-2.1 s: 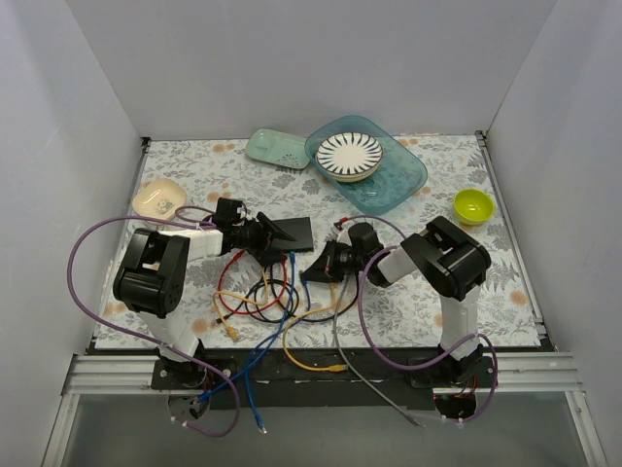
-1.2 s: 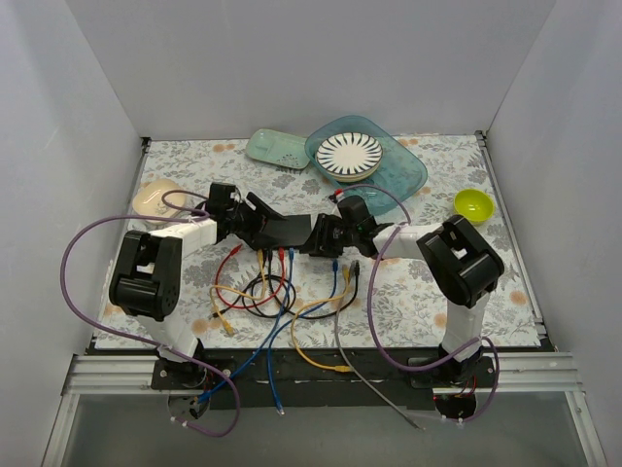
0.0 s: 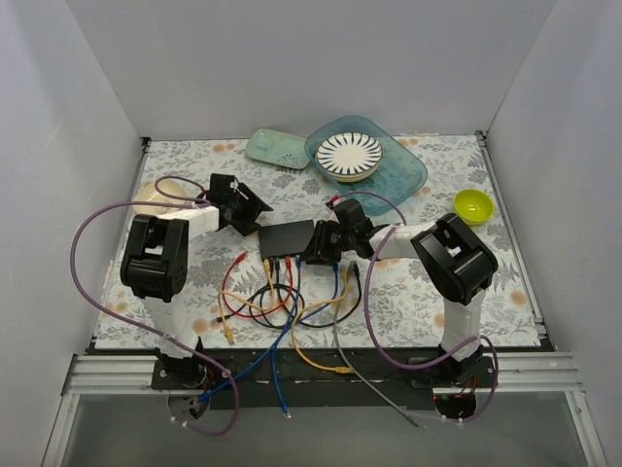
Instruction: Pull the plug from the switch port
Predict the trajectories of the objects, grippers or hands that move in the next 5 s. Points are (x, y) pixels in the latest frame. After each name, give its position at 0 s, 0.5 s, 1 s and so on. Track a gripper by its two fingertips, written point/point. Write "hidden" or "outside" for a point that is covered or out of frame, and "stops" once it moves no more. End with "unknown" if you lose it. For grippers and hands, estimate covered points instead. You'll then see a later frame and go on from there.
blue ethernet cable: (296, 335) (296, 335) (296, 335) (296, 335) (296, 335) (296, 335) (299, 338) (315, 337) stops
blue ethernet cable: (262, 338) (263, 339) (263, 339) (263, 339) (263, 339) (263, 339) (265, 344) (285, 338) stops
short yellow ethernet cable: (245, 301) (255, 309) stops
long yellow ethernet cable: (320, 323) (320, 323) (320, 323) (320, 323) (320, 323) (320, 323) (323, 327) (331, 328) stops
robot's left gripper: (261, 226)/(272, 210) (255, 227)/(267, 208) (282, 245)/(291, 227) (282, 246)/(291, 228) (282, 249)/(291, 231) (284, 257)/(292, 239) (289, 260)/(298, 242) (280, 248)/(288, 229) (273, 247)/(284, 227) stops
robot's right gripper: (300, 258)/(306, 260) (302, 256)/(309, 259) (299, 256)/(306, 260) (297, 257)/(301, 260) (298, 257)/(301, 260) (300, 260)/(300, 260) (301, 267)/(301, 267) (338, 268)/(338, 268) (300, 246)/(311, 247) (288, 263)/(296, 266) (285, 262)/(291, 265)

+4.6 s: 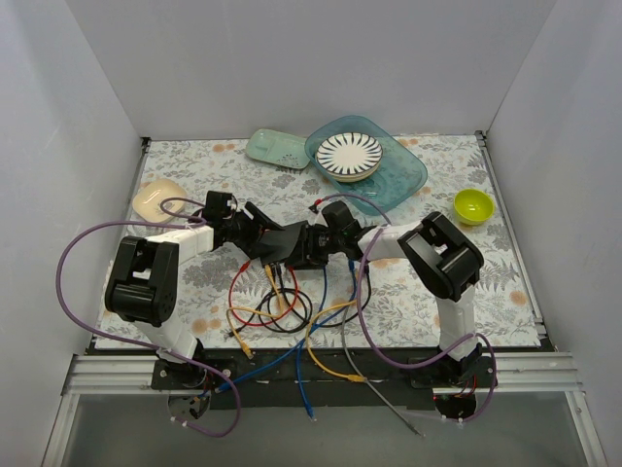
blue ethernet cable: (284, 335) (283, 335) (282, 335) (282, 335) (281, 335) (281, 335) (280, 335) (280, 335) (279, 335) (283, 330) (299, 312)
red ethernet cable: (263, 294) (262, 294) (262, 293) (261, 293) (259, 291) (259, 291) (259, 291) (259, 291) (258, 291) (268, 296) (287, 292)
robot's left gripper: (273, 249)/(284, 229) (273, 252)/(283, 233) (273, 253)/(284, 234) (274, 254)/(284, 235) (273, 266)/(283, 246) (268, 239)/(277, 218) (270, 249)/(279, 230) stops
robot's right gripper: (286, 263)/(293, 266) (286, 260)/(291, 264) (287, 255)/(292, 260) (288, 258)/(288, 258) (287, 257)/(288, 258) (285, 257)/(289, 261) (282, 256)/(286, 259) (281, 256)/(282, 256) (281, 257)/(281, 257) (291, 274)/(291, 274) (324, 246)/(334, 249)

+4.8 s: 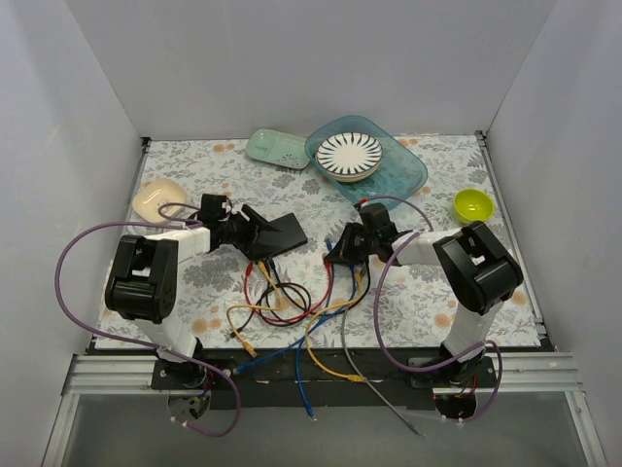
black network switch: (276, 236) (276, 236) (276, 236) (288, 231) (299, 226) (301, 225) (302, 239) (302, 254) stops
blue ethernet cable: (296, 315) (304, 307) (305, 306) (305, 306) (305, 306) (305, 306) (308, 306) stops
red ethernet cable: (289, 294) (284, 290) (283, 289) (283, 287) (286, 280) (287, 278) (282, 289) (275, 302) (275, 302) (274, 301) (268, 300)
short yellow ethernet cable: (255, 307) (255, 307) (255, 307) (255, 302) (256, 291) (257, 289) (247, 296) (240, 305) stops
coiled black ethernet cable: (294, 297) (294, 297) (294, 297) (295, 293) (296, 286) (296, 285) (288, 295) (280, 308) stops
robot's left gripper: (272, 249)/(280, 230) (260, 236)/(269, 215) (240, 263)/(252, 245) (262, 245)/(266, 238) (267, 234)/(275, 222) (253, 235)/(261, 224) (259, 253)/(267, 243) (257, 243)/(266, 231) (268, 262)/(275, 251) (259, 277)/(267, 267) (238, 266)/(246, 254)
robot's right gripper: (326, 260)/(326, 260) (306, 202)/(314, 204) (320, 222)/(320, 222) (321, 242)/(321, 242) (323, 249)/(323, 249) (313, 191)/(313, 191) (316, 217)/(316, 217) (316, 225)/(316, 225) (294, 257)/(294, 257) (298, 259)/(298, 259) (299, 258)/(299, 258)

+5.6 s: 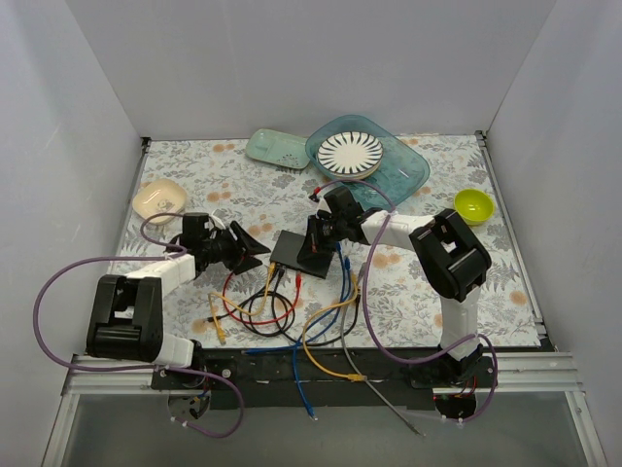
robot's left gripper: (262, 261)/(269, 250) (266, 275)/(273, 265) (270, 270)/(275, 263) (271, 270)/(278, 258) (269, 264)/(276, 253) (267, 260)/(275, 251) (273, 263)/(278, 257) (273, 264)/(279, 256) (273, 264)/(278, 259) (272, 269)/(279, 261) (272, 269)/(278, 262)

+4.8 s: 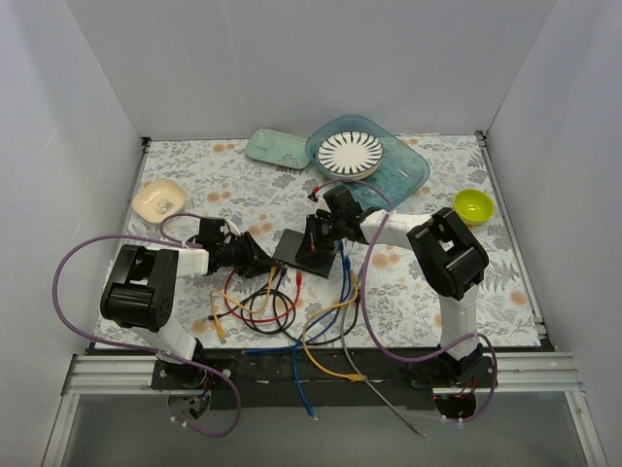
robot's right gripper: (297, 258)/(297, 258) (297, 258)/(297, 258) (297, 258)/(297, 258) (297, 258)/(297, 258) (297, 258)/(297, 258) (297, 258)/(297, 258) (298, 259)/(298, 259) (301, 259)/(303, 259) (328, 263)/(335, 263) (335, 268)/(344, 268) (332, 269)/(340, 271)

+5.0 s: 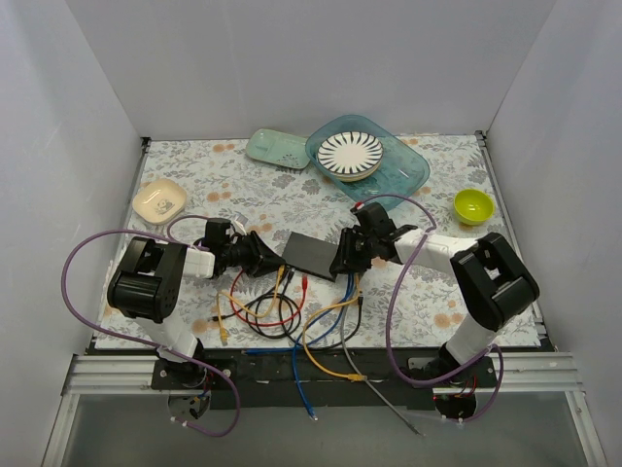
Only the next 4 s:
red ethernet cable: (267, 299) (272, 300) (276, 301) (276, 301) (276, 298) (278, 296) (278, 296) (278, 292) (278, 290)
coiled black ethernet cable: (286, 311) (291, 312) (296, 312) (296, 312) (297, 309) (298, 307) stops
robot's left gripper: (281, 267)/(285, 262) (281, 268)/(285, 262) (282, 271)/(286, 265) (282, 270)/(284, 264) (282, 268)/(284, 262) (284, 265)/(285, 261) (283, 270)/(285, 266) (263, 270)/(265, 267) (227, 266)/(244, 241)
robot's right gripper: (331, 268)/(340, 270) (331, 254)/(338, 256) (315, 232)/(317, 232) (305, 245)/(306, 245) (305, 244)/(306, 244) (307, 242)/(307, 242) (306, 245)/(306, 245) (302, 261)/(302, 261) (304, 261)/(304, 261)

